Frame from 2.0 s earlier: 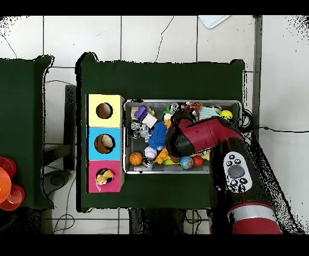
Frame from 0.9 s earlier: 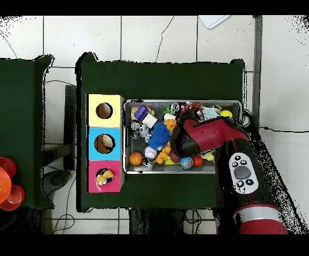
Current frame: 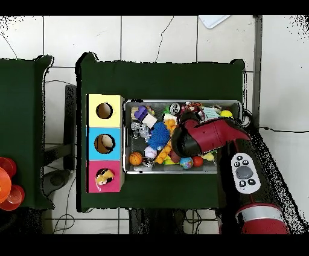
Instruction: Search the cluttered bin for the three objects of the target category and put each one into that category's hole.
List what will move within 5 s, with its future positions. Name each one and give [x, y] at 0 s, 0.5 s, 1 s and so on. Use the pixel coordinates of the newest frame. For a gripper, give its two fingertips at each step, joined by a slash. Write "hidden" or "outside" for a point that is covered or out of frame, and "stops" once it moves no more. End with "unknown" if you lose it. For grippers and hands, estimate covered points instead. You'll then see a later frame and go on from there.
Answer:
gripper: [189, 110]/[198, 106] [188, 114]/[196, 110] [189, 113]/[189, 113] [191, 110]/[191, 110] [192, 108]/[192, 108] [192, 108]/[192, 108] [190, 110]/[197, 106] [189, 110]/[198, 106] [189, 110]/[198, 106] [185, 104]/[194, 100] [188, 101]/[188, 101]

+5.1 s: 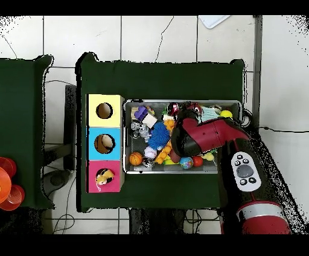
gripper: [188, 101]/[188, 101] [189, 101]/[189, 101] [189, 102]/[189, 102] [189, 104]/[189, 104] [184, 106]/[193, 102] [180, 109]/[188, 105] [177, 110]/[186, 106] [181, 110]/[190, 106] [184, 110]/[193, 106] [184, 111]/[193, 107] [186, 110]/[195, 106]

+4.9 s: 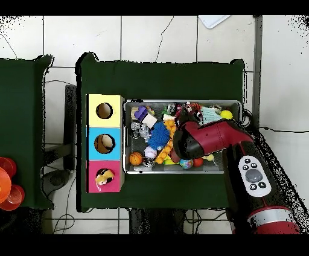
striped tiger plush toy: [192, 108] [193, 108] [194, 107] [193, 107] [189, 107] [182, 110] [171, 117] [158, 131] [141, 145] [120, 159] [102, 171]
gripper: [185, 110]/[194, 106] [188, 108]/[196, 104] [192, 105]/[193, 104] [192, 105]/[192, 105] [189, 104]/[189, 104] [183, 107]/[183, 107] [174, 114]/[174, 114] [161, 128]/[161, 128] [145, 136]/[145, 136] [125, 148]/[125, 148] [102, 162]/[102, 162]

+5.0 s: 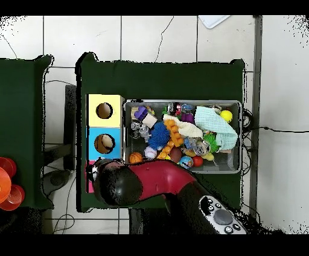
striped tiger plush toy: [102, 171] [95, 179] [100, 174] [101, 172] [103, 172] [104, 172] [105, 170] [106, 168] [106, 168] [107, 170] [106, 173]
gripper: [98, 163]/[98, 163] [96, 171]/[96, 171] [100, 169]/[100, 169] [101, 168]/[101, 168] [103, 169]/[103, 169] [105, 170]/[105, 170] [106, 166]/[106, 166] [106, 161]/[106, 161] [106, 161]/[106, 161] [106, 164]/[106, 164] [106, 169]/[106, 169]

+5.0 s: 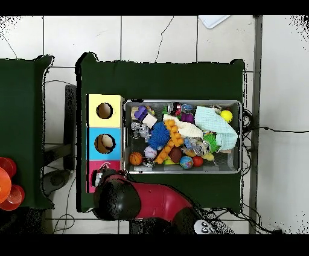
striped tiger plush toy: [106, 173] [104, 176] [104, 184] [105, 188] [106, 190] [106, 190] [106, 190] [106, 190] [105, 184] [106, 178] [106, 178]
gripper: [107, 169]/[107, 169] [105, 171]/[105, 171] [103, 180]/[103, 180] [106, 184]/[106, 184] [106, 186]/[106, 186] [106, 185]/[106, 185] [106, 185]/[106, 185] [106, 185]/[106, 185] [107, 181]/[107, 181] [110, 176]/[110, 176] [110, 175]/[110, 175]

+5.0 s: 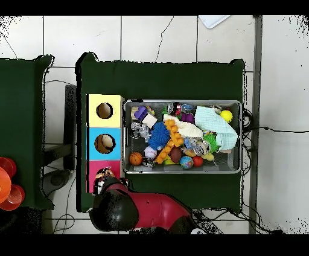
striped tiger plush toy: [106, 178] [106, 178] [106, 178] [106, 178] [104, 176] [104, 177] [104, 178] [102, 183] stops
gripper: [110, 175]/[110, 175] [110, 175]/[110, 175] [109, 176]/[109, 176] [109, 176]/[109, 176] [108, 172]/[108, 172] [109, 176]/[109, 176] [107, 177]/[107, 177] [103, 179]/[103, 179] [103, 180]/[103, 180] [104, 179]/[104, 179] [105, 177]/[105, 177]

